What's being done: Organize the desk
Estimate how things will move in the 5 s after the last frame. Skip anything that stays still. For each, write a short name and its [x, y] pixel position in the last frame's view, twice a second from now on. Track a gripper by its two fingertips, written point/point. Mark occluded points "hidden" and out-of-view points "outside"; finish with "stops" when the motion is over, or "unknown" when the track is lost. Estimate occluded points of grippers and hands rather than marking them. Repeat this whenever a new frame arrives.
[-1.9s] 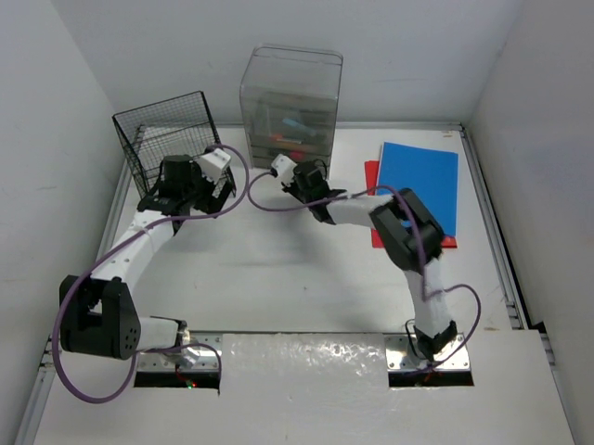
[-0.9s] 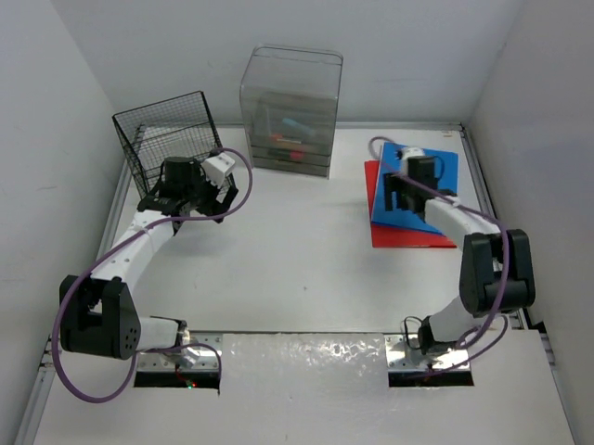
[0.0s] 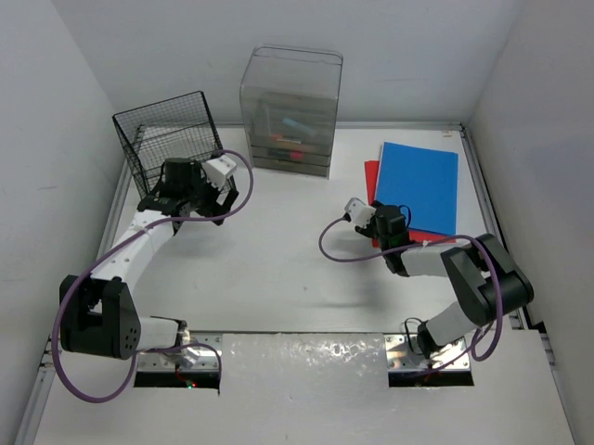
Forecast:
blue folder: [416, 188] [416, 188] [416, 188] [412, 187] [402, 188] [384, 190] [374, 192] [373, 194] [370, 200] [352, 193] [330, 144]
robot's left gripper: [204, 191]/[228, 208] [205, 191]/[228, 209] [205, 192]/[228, 210] [206, 192]/[228, 211] [235, 183]/[253, 208] [294, 173]/[300, 207] [331, 169]/[332, 204] [350, 179]/[347, 211] [355, 194]/[355, 195] [342, 190]/[342, 190] [307, 133]/[307, 133]
robot's right gripper: [381, 222]/[389, 210] [379, 224]/[383, 213] [382, 218]/[384, 211] [390, 210]/[390, 210] [379, 200]/[379, 200] [372, 201]/[372, 201] [359, 189]/[359, 189] [353, 190]/[353, 190] [352, 185]/[352, 185] [377, 167]/[393, 144] [384, 160]/[406, 138]

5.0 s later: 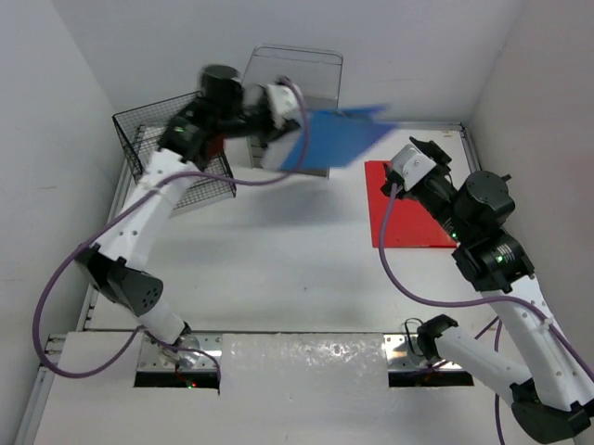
blue folder: [329, 138] [192, 55] [146, 43] [145, 57] [146, 63] [139, 72] [140, 76] [149, 78] [158, 77] [172, 76] [140, 56]
black wire file rack: [175, 156] [175, 156] [175, 156] [175, 156] [175, 156] [175, 156] [175, 153] [175, 149] [178, 143] [183, 138] [183, 138]
robot's left gripper: [296, 123]/[296, 123] [135, 50]/[135, 50] [102, 38]/[102, 38] [104, 60]/[104, 60] [101, 68]/[101, 68] [80, 78]/[80, 78] [86, 86]/[86, 86] [107, 84]/[107, 84] [117, 83]/[117, 83] [133, 83]/[133, 83] [101, 68]/[101, 68]
robot's right gripper: [385, 159]/[407, 138] [371, 160]/[391, 139] [358, 165]/[375, 144] [354, 167]/[369, 147] [353, 170]/[368, 149] [354, 171]/[369, 150] [355, 173]/[370, 152] [355, 174]/[370, 154] [352, 182]/[366, 160] [319, 172]/[334, 155] [228, 142]/[243, 135]

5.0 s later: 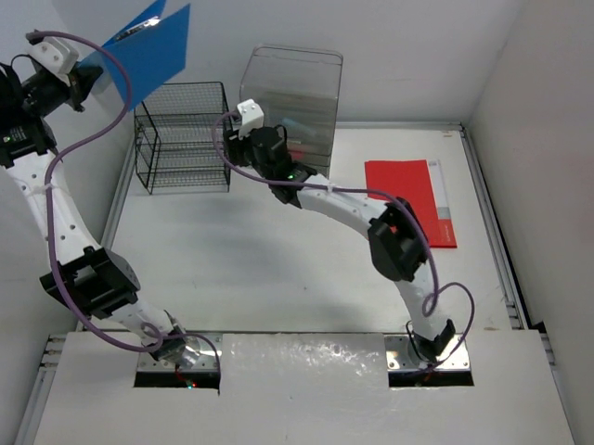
blue folder: [141, 57] [131, 56] [132, 65] [140, 79] [143, 83] [131, 81] [139, 86] [148, 91] [158, 98] [153, 96] [160, 100]
black wire file rack: [183, 138] [183, 138] [182, 141] [180, 157] [181, 168] [182, 173] [183, 173] [184, 172] [185, 173] [186, 173] [190, 170]
robot's left gripper: [101, 68]/[101, 68] [86, 65]/[86, 65] [92, 74]/[92, 74] [94, 91]/[94, 91] [94, 96]/[94, 96] [84, 88]/[84, 88] [94, 99]/[94, 99] [101, 107]/[101, 107] [111, 113]/[111, 113] [104, 115]/[104, 115] [113, 118]/[113, 118]
robot's right gripper: [228, 142]/[243, 135] [221, 151]/[232, 148] [225, 153]/[226, 153] [233, 163]/[233, 163] [234, 164]/[234, 164] [238, 169]/[238, 169] [239, 169]/[239, 169] [241, 168]/[241, 168] stops

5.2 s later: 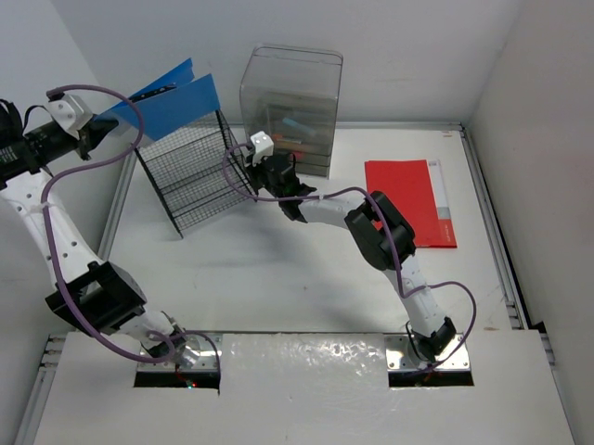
blue folder: [164, 103] [170, 112] [173, 115] [161, 106] [169, 120] [172, 120] [179, 118] [183, 123] [181, 130] [182, 127] [184, 121]
black wire file rack: [192, 168] [193, 170] [193, 171] [192, 172] [191, 172] [188, 169] [188, 159] [191, 155] [189, 160] [189, 164] [189, 167]
robot's left gripper: [115, 121]/[115, 121] [120, 127]/[120, 127] [128, 127]/[128, 127] [123, 115]/[123, 115] [127, 119]/[133, 123] [83, 81]/[121, 94] [78, 66]/[118, 75] [81, 74]/[123, 87] [115, 104]/[138, 122] [171, 153]/[175, 159] [154, 110]/[160, 114]

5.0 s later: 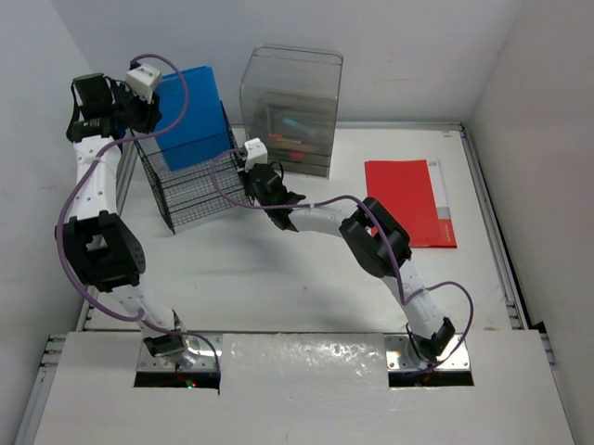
blue folder: [184, 121] [181, 121] [180, 127] [183, 139] [184, 138] [183, 137] [183, 129] [185, 121] [184, 127] [182, 131] [177, 141]
black wire file rack: [189, 167] [190, 168] [191, 170] [191, 172] [191, 172] [191, 172] [193, 171] [198, 170] [198, 174] [197, 178] [197, 181]
robot's left gripper: [154, 110]/[160, 114] [147, 99]/[155, 103] [151, 99]/[165, 107] [146, 102]/[171, 123] [137, 108]/[163, 137] [154, 122]/[163, 134] [160, 124]/[160, 124] [163, 113]/[163, 113] [164, 120]/[164, 120] [151, 105]/[160, 110] [136, 96]/[160, 106]

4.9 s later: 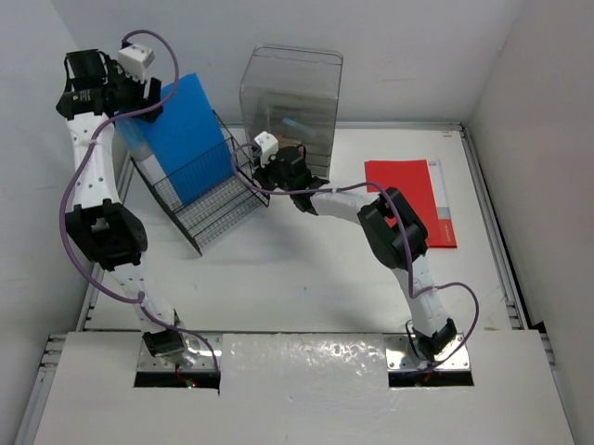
blue folder: [177, 142] [177, 140] [182, 133] [184, 129] stops
black wire file rack: [197, 182] [196, 180] [196, 173] stops
robot's left gripper: [138, 98]/[159, 108] [133, 91]/[165, 106] [107, 53]/[147, 69] [126, 80]/[162, 95] [128, 81]/[164, 99] [152, 98]/[185, 120] [156, 108]/[187, 132] [156, 109]/[187, 134] stops
robot's right gripper: [254, 174]/[254, 174] [256, 177]/[256, 177] [256, 176]/[256, 176] [249, 173]/[255, 171] [243, 155]/[272, 135] [408, 204]/[431, 218] [436, 230]/[446, 248] [433, 238]/[438, 250] [437, 235]/[440, 243] [434, 233]/[436, 240] [435, 240]/[439, 248]

